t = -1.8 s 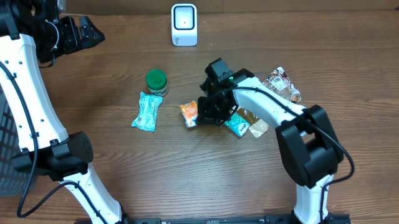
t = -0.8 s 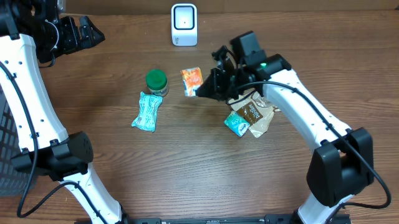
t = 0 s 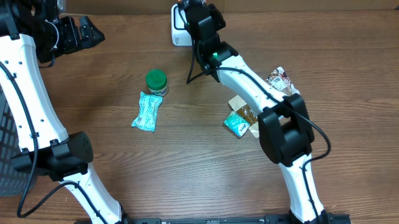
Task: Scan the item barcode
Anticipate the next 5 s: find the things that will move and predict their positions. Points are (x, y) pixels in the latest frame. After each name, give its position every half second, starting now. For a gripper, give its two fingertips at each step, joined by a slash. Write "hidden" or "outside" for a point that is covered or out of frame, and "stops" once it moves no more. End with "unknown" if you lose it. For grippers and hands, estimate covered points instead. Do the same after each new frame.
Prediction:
small orange packet: hidden hidden hidden (226, 46) (261, 100) stops
long teal wipes packet: (147, 112) (147, 112) (147, 112) (147, 112) (147, 112) (147, 112) (146, 112) (148, 114) (160, 124) (171, 133) (174, 137)
robot's right gripper: (206, 7)/(206, 7) (197, 17)/(197, 17) (191, 29)/(191, 29) (248, 71)/(248, 71) (256, 107)/(274, 113) (179, 89)/(196, 93) (151, 116)/(164, 118) (154, 119)/(154, 119) (174, 144)/(195, 142) (183, 115)/(194, 108) (178, 132)/(185, 127)

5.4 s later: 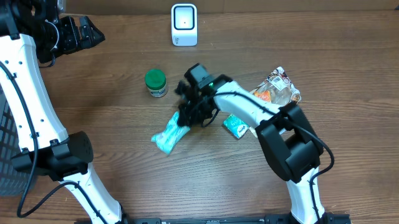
long teal wipes packet: (171, 133) (184, 118) (178, 119) (173, 116) (185, 80) (191, 45) (197, 10) (201, 3) (193, 4) (189, 6) (200, 23)
robot's right gripper: (181, 125)/(181, 125) (182, 111)/(208, 114) (182, 117)/(196, 115) (185, 117)/(185, 117) (199, 84)/(199, 84) (211, 45)/(211, 45) outside (197, 4)/(197, 4) (193, 6)/(193, 6) (199, 1)/(199, 1) (197, 15)/(197, 15)

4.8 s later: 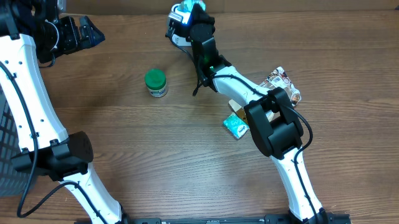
long teal wipes packet: (191, 7) (214, 46) (232, 84) (249, 121) stops
jar with green lid: (156, 83) (156, 83) (156, 83) (156, 83) (156, 83) (156, 83) (157, 83) (160, 84) (165, 85) (179, 72) (182, 60)
small teal tissue pack: (236, 126) (236, 126) (232, 127) (228, 129) stops
robot's right gripper: (197, 8)/(197, 8) (219, 39)/(219, 39) (261, 98)/(264, 97) (227, 92)/(253, 94) (171, 58)/(200, 49) (147, 79)/(171, 67) (146, 79)/(166, 67) (158, 86)/(171, 78) (156, 80)/(170, 73) (184, 61)/(184, 58) (180, 61)/(185, 56)

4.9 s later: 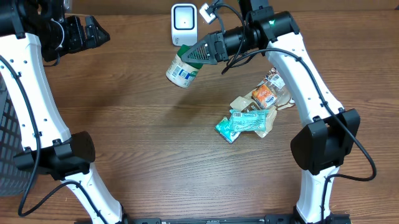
jar with green lid: (185, 67) (172, 35) hidden (187, 7) (193, 21) (220, 50) (248, 72) (252, 75) stops
robot's right gripper: (183, 60)/(186, 56) (168, 35)/(182, 22) (189, 13)/outside (181, 15)/(188, 1) (172, 26)/(180, 12) (208, 42)/(226, 37) (245, 68)/(261, 69) (242, 66)/(269, 69) (293, 66)/(336, 62) (344, 81)/(390, 87) (293, 110)/(327, 109)

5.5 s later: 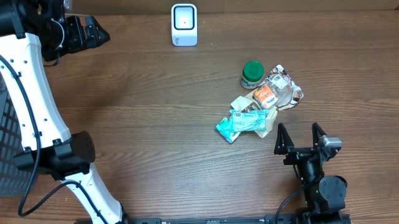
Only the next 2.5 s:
robot's left gripper: (73, 49)/(104, 39) (73, 49)/(104, 39) (72, 64)/(105, 54) (77, 80)/(118, 82) (97, 129)/(132, 129) (99, 131)/(134, 131)

